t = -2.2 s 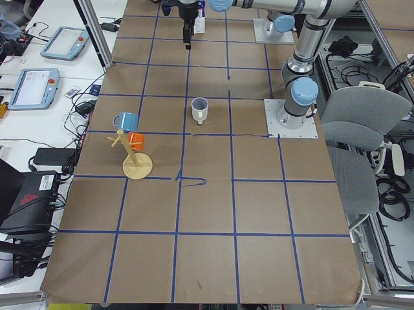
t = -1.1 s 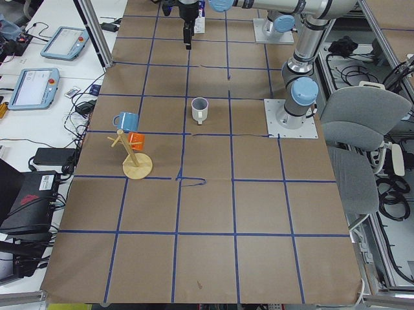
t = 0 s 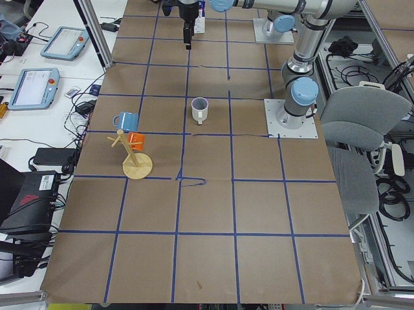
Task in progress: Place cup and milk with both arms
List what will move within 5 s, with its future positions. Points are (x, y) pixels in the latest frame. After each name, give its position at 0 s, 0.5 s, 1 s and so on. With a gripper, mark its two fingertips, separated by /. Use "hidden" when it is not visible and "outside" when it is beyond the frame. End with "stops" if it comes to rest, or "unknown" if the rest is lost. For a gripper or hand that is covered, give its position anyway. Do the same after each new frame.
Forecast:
white mug: (200, 110) (200, 110) (200, 110) (200, 110) (200, 110) (200, 110) (200, 110) (198, 110) (196, 111) (191, 103) (184, 88)
robot's left gripper: (189, 50)/(192, 37) (189, 50)/(192, 37) (189, 50)/(192, 37) (188, 57)/(190, 44) (191, 90)/(191, 76) (196, 116)/(196, 102) (202, 121)/(201, 109) (204, 118)/(201, 112) (201, 114)/(200, 113) (193, 110)/(193, 109) (186, 91)/(186, 90)
robot's right gripper: outside outside outside outside outside outside outside outside outside (192, 2)/outside (195, 8)/outside

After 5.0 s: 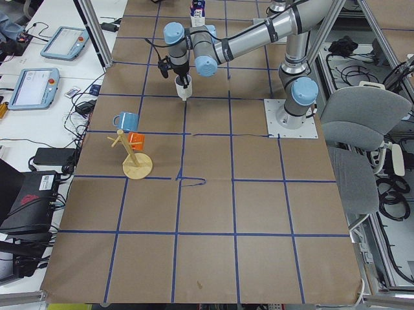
white mug: (184, 87) (178, 74) (172, 64) (169, 59) stops
blue and white milk carton: (198, 17) (198, 15) (198, 13) (197, 10) hidden hidden hidden hidden (164, 36) (165, 37) (166, 39)
robot's left gripper: (186, 89)/(186, 88) (187, 70)/(187, 69) (169, 60)/(168, 60) (169, 55)/(168, 55) (173, 59)/(172, 58) (171, 61)/(166, 53) (172, 60)/(168, 48) (182, 56)/(180, 42) (195, 53)/(193, 40) (191, 56)/(190, 42) (191, 56)/(190, 42)
robot's right gripper: (196, 8)/outside (198, 8)/(196, 0) (199, 10)/(197, 3) (198, 9)/(197, 5) (195, 6)/(195, 3) (188, 2)/outside (175, 5)/(175, 3) (165, 17)/(166, 15) (164, 29)/(165, 27) (166, 33)/(167, 30) (168, 35)/(169, 31)

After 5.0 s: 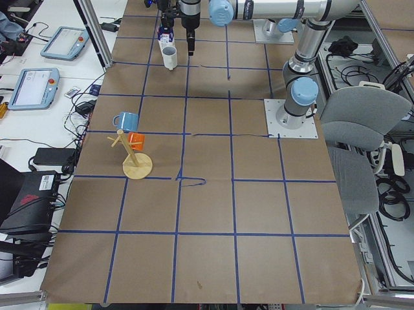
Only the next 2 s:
robot's right gripper: (168, 34)/(169, 30) (169, 22)/(171, 15) (177, 7)/outside (188, 1)/outside outside

